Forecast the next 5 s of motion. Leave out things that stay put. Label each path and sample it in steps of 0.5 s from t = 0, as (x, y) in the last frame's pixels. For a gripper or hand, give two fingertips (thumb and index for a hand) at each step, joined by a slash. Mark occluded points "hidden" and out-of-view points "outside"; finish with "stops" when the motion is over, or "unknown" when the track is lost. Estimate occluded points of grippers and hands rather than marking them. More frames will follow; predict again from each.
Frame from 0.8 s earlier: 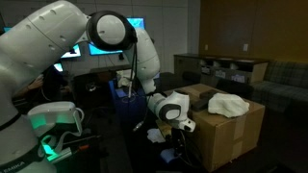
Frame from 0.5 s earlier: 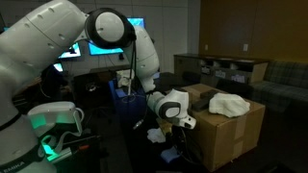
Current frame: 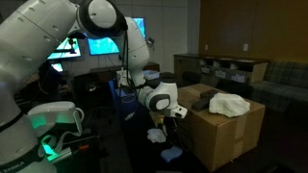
crumpled white plastic bag with red print: (158, 133) (158, 133) (158, 133) (158, 133) (158, 134) (159, 135) (158, 134) (157, 133) (152, 130) (142, 115) (142, 90)
operator's hand: (37, 74)/(39, 75) (41, 74)/(44, 76) (45, 74)/(49, 77) (47, 77)/(50, 80) (48, 79)/(51, 82) (47, 81)/(50, 84) (45, 81)/(48, 83) (42, 78)/(45, 80) outside (41, 55)/(45, 57) (54, 52)/(57, 54)
gripper: (175, 144)/(168, 134) (164, 136)/(158, 128) (156, 129)/(150, 122) (155, 126)/(149, 120) (155, 131)/(149, 124) (156, 137)/(150, 129) (155, 141)/(150, 134) (154, 138)/(152, 136) (149, 135)/(148, 134) (137, 118)/(136, 117) (133, 93)/(132, 93)

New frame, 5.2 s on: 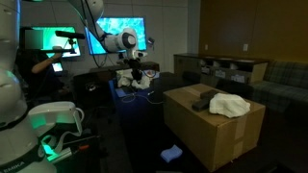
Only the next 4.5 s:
crumpled white plastic bag with red print: (142, 80) (168, 76) (186, 87) (189, 89) (192, 91) stops
operator's hand: (59, 51)/(62, 53) (71, 55)/(74, 57) (72, 59)/(75, 61) outside outside outside outside outside outside outside
gripper: (139, 86)/(139, 85) (166, 80)/(165, 80) (183, 92)/(182, 92) (186, 96)/(185, 96) (190, 94)/(183, 93) (193, 84)/(181, 83) (195, 75)/(182, 74) (181, 71)/(171, 70) (162, 72)/(155, 69) (154, 76)/(148, 74)

